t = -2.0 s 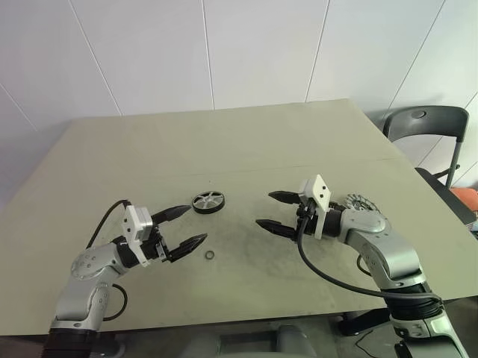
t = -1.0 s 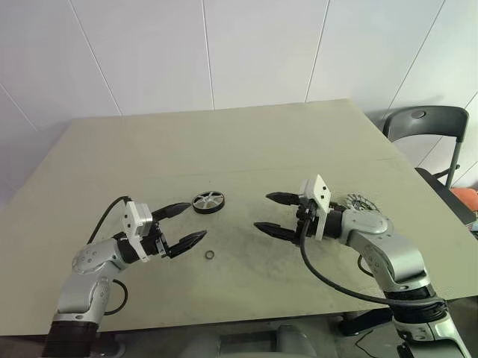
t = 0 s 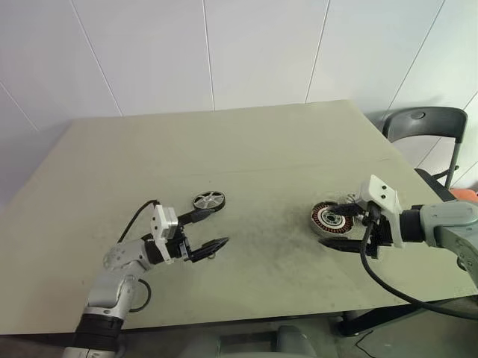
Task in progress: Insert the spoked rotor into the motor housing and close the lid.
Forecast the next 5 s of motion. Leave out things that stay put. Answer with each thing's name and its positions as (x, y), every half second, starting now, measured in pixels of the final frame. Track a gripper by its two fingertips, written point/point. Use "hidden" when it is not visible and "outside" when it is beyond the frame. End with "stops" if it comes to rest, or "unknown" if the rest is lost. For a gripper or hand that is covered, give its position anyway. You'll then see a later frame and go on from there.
motor housing with copper coils: (332, 220) (333, 220) (335, 221) (334, 221) (333, 222) (334, 222) (332, 222) (330, 222) (314, 219) (281, 214) (270, 226)
ribbed silver lid: (361, 207) hidden hidden hidden hidden hidden hidden hidden hidden (281, 196) (271, 200)
left gripper: (215, 210)/(229, 239) (216, 213)/(229, 241) (214, 216)/(228, 243) (212, 216)/(227, 244) (212, 216)/(227, 244) (212, 217)/(227, 245) (211, 217)/(226, 245) (210, 218)/(225, 246) (210, 217)/(225, 245) (208, 217)/(224, 245) (205, 218)/(222, 245)
right gripper: (329, 209)/(318, 241) (335, 214)/(323, 242) (328, 218)/(317, 245) (332, 215)/(323, 238) (330, 218)/(319, 244) (333, 215)/(324, 242) (330, 219)/(323, 244) (328, 220)/(323, 240) (311, 217)/(310, 236) (281, 214)/(284, 234) (270, 223)/(275, 245)

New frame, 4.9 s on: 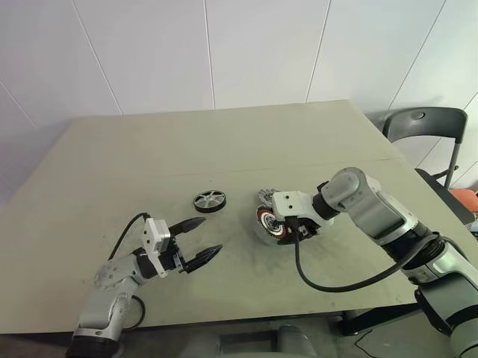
motor housing with copper coils: (273, 225) (258, 231) (255, 232) (255, 232) (254, 232) (251, 232) (249, 232) stops
ribbed silver lid: (273, 199) (263, 201) (260, 202) (261, 202) (259, 202) (257, 202) (254, 201) stops
spoked rotor: (210, 201) (209, 201) (208, 201) (208, 201) (207, 201) (205, 201) (202, 201) stops
left gripper: (206, 218)/(223, 245) (202, 217)/(219, 244) (190, 214)/(206, 241) (173, 221)/(192, 247) (174, 227)/(193, 253) (181, 232)/(199, 258) (182, 234)/(199, 259) (186, 242)/(202, 267) (187, 243)/(204, 266) (186, 228)/(203, 252) (182, 222)/(200, 245)
right gripper: (273, 223)/(277, 243) (261, 223)/(268, 250) (245, 197)/(244, 227) (223, 214)/(220, 244) (220, 211)/(215, 239) (222, 199)/(215, 227) (222, 193)/(215, 220) (220, 191)/(212, 219) (218, 190)/(210, 217) stops

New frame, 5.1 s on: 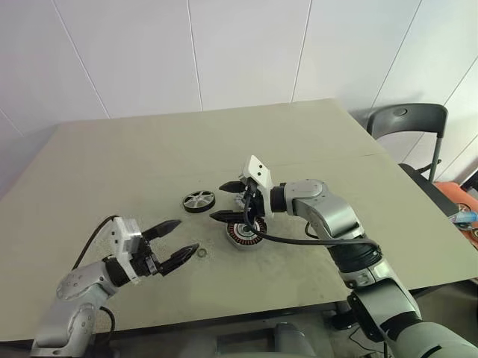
spoked rotor: (199, 201) (199, 201) (200, 201) (200, 201) (200, 201) (203, 201) (212, 177) (232, 171) stops
left gripper: (181, 221)/(199, 244) (191, 241)/(206, 264) (194, 244)/(209, 268) (194, 241)/(210, 266) (193, 238)/(209, 261) (194, 237)/(210, 260) (240, 194)/(250, 216) (231, 196)/(244, 216) (210, 205)/(229, 225) (209, 218)/(224, 240) (208, 220)/(223, 242)

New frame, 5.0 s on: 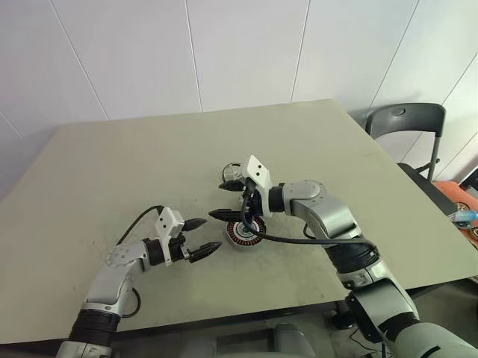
small metal ring: hidden (202, 253) (202, 253) (202, 253) (202, 253) (202, 253) hidden (202, 253) (202, 253) (202, 243) (199, 204)
left gripper: (208, 220)/(223, 242) (205, 227)/(220, 249) (201, 229)/(216, 252) (204, 230)/(218, 255) (202, 235)/(217, 258) (202, 229)/(214, 252) (204, 228)/(215, 251) (206, 232)/(217, 256) (206, 234)/(215, 260) (206, 239)/(209, 246) (202, 199)/(205, 207)

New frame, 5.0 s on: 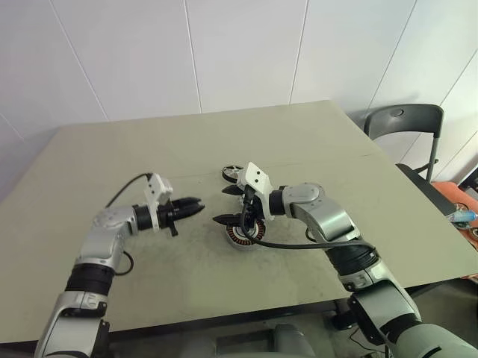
ribbed silver lid: (255, 201) (255, 201) (266, 204) (272, 205) stops
small metal ring: (199, 204) (208, 192) (223, 211) (234, 223) (243, 210) (239, 212) (244, 216) (257, 216) (264, 216) (262, 217) (257, 222)
left gripper: (202, 199)/(205, 207) (210, 188)/(214, 195) (225, 208)/(228, 215) (236, 219)/(238, 227) (245, 206)/(248, 214) (241, 208)/(244, 216) (247, 212)/(248, 221) (260, 211)/(261, 220) (267, 211)/(269, 220) (265, 212)/(268, 221) (260, 218)/(262, 227)
right gripper: (221, 191)/(212, 219) (253, 178)/(243, 204) (260, 180)/(249, 204) (264, 181)/(252, 204) (263, 182)/(251, 205) (264, 184)/(252, 206) (266, 184)/(255, 207) (269, 182)/(258, 205) (270, 178)/(257, 201) (265, 166)/(252, 188) (264, 166)/(252, 187)

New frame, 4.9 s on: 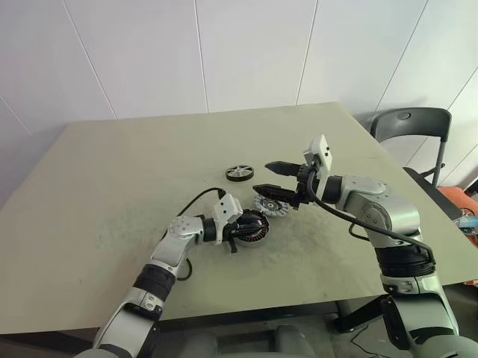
left gripper: (261, 218)/(263, 227) (259, 218)/(261, 227) (257, 218)/(259, 227) (248, 202)/(258, 223) (249, 205)/(259, 229) (249, 207)/(259, 231) (249, 207)/(258, 231) (248, 205)/(258, 229) (247, 203)/(257, 227) (243, 200)/(255, 224) (240, 197)/(253, 220)

